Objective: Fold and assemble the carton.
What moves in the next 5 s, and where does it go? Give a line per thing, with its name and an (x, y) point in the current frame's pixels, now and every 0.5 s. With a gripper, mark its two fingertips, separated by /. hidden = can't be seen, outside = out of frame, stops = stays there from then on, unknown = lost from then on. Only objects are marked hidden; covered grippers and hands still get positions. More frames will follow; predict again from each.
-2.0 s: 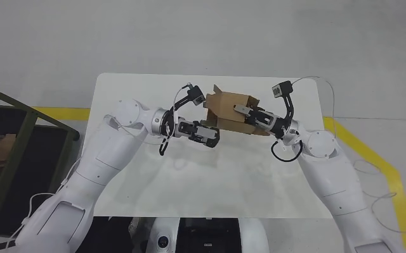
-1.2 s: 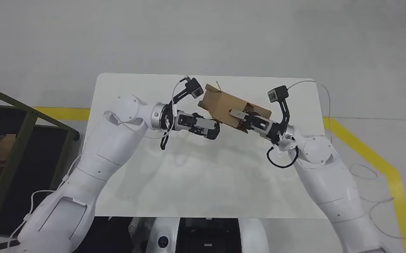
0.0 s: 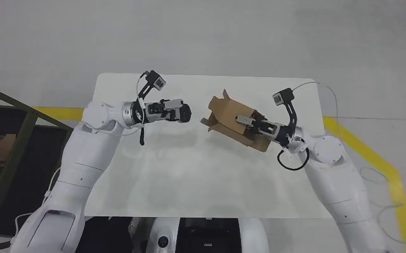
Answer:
brown cardboard carton: (235, 121) (240, 129) (248, 129) (247, 126) (247, 125) (246, 124) (245, 122) stops
robot's left gripper: (191, 113)/(181, 103) (198, 111)/(195, 114) (196, 110)/(201, 134) (195, 111)/(200, 135) (194, 106)/(201, 132) (186, 98)/(193, 128) (185, 93)/(195, 127) (189, 102)/(193, 141) (203, 112)/(202, 151) (217, 126)/(211, 166) (222, 126)/(215, 167)
robot's right gripper: (236, 117)/(235, 117) (242, 126)/(242, 126) (247, 120)/(247, 120) (248, 118)/(248, 118) (246, 118)/(246, 118) (248, 115)/(247, 115) (246, 113)/(246, 113) (246, 112)/(246, 112) (246, 111)/(245, 112) (246, 111)/(245, 111) (241, 115)/(241, 115)

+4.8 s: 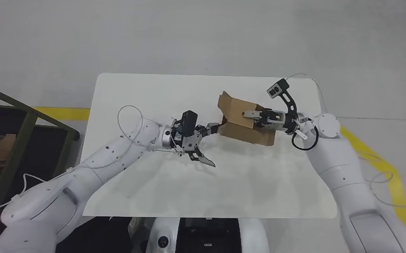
robot's left gripper: (221, 126)/(214, 167) (223, 124)/(216, 165) (223, 122)/(217, 163) (224, 120)/(218, 160) (222, 115)/(217, 156) (225, 119)/(222, 151) (225, 118)/(222, 146) (224, 114)/(221, 149) (227, 119)/(225, 143) (225, 118)/(224, 137) (221, 113)/(221, 130)
robot's right gripper: (242, 114)/(242, 114) (240, 116)/(240, 116) (240, 118)/(240, 118) (240, 118)/(240, 118) (241, 118)/(241, 118) (240, 119)/(240, 119) stops

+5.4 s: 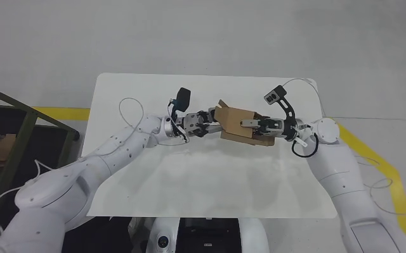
brown cardboard carton: (242, 125) (242, 125) (242, 125) (244, 125) (240, 131) (237, 134) (238, 134) (238, 134) (239, 134) (238, 135) (240, 132)
robot's left gripper: (223, 113)/(224, 129) (225, 112)/(226, 129) (225, 111)/(226, 128) (214, 97)/(216, 112) (209, 88)/(214, 105) (211, 95)/(217, 112) (216, 107)/(220, 126) (220, 109)/(224, 130) (221, 108)/(225, 127) stops
robot's right gripper: (240, 123)/(240, 123) (240, 123)/(239, 123) (241, 121)/(241, 121) (242, 123)/(242, 123) (234, 134)/(234, 134) (236, 132)/(236, 132) (239, 130)/(238, 130) (238, 132)/(237, 132) stops

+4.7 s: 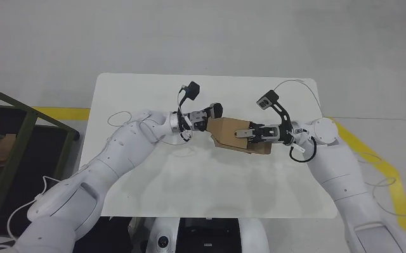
brown cardboard carton: (237, 135) (242, 131) (248, 127) (249, 126) (250, 125) (251, 125) (246, 126) (245, 128) (245, 130) (245, 133) (246, 135)
robot's left gripper: (222, 109)/(226, 128) (220, 106)/(223, 124) (214, 106)/(216, 125) (219, 110)/(222, 131) (224, 111)/(227, 132) (211, 107)/(214, 124) (211, 106)/(217, 123) (208, 103)/(224, 119) (207, 104)/(222, 117) (210, 107)/(222, 117) (215, 111)/(225, 124)
robot's right gripper: (234, 134)/(234, 134) (242, 127)/(241, 127) (247, 124)/(246, 124) (241, 128)/(241, 129) (241, 128)/(240, 128) (249, 121)/(249, 121) (242, 123)/(242, 123) (240, 126)/(240, 126) (240, 128)/(240, 128) (240, 133)/(240, 133) (240, 133)/(239, 133)

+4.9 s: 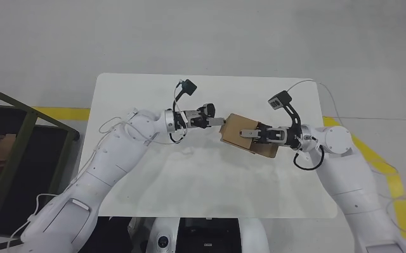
brown cardboard carton: (246, 135) (246, 135) (245, 137) (246, 136) (247, 135) (235, 139) (223, 144) (218, 145) (218, 143) stops
robot's left gripper: (214, 110)/(225, 122) (216, 113)/(225, 126) (221, 120)/(227, 129) (225, 121)/(231, 131) (212, 107)/(218, 117) (188, 87)/(192, 113) (178, 96)/(189, 123) (183, 104)/(192, 140) (190, 120)/(195, 159) (200, 123)/(206, 160) (200, 120)/(208, 155)
robot's right gripper: (239, 133)/(239, 133) (240, 134)/(240, 134) (239, 136)/(239, 136) (239, 136)/(239, 136) (241, 133)/(241, 133) (219, 141)/(219, 141) (209, 144)/(210, 145) (223, 130)/(226, 139) (245, 138)/(239, 141) (256, 143)/(245, 145) (255, 141)/(244, 146)

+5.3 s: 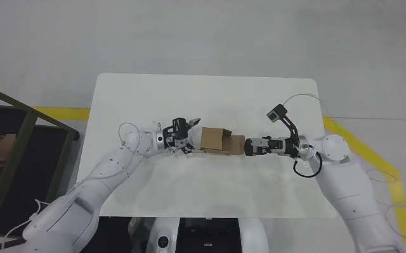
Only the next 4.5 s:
robot's left gripper: (200, 119)/(205, 154) (199, 119)/(201, 155) (197, 117)/(200, 152) (204, 122)/(202, 158) (205, 120)/(204, 156) (207, 123)/(207, 153) (208, 123)/(207, 152) (208, 122)/(208, 152) (210, 125)/(210, 154) (212, 125)/(211, 155)
robot's right gripper: (252, 142)/(242, 147) (246, 137)/(239, 142) (246, 139)/(241, 143) (241, 149)/(237, 151) (238, 153)/(235, 153) (236, 156)/(237, 157) (234, 160)/(235, 161) (231, 153)/(231, 154) (228, 146)/(228, 146) (222, 143)/(222, 144)

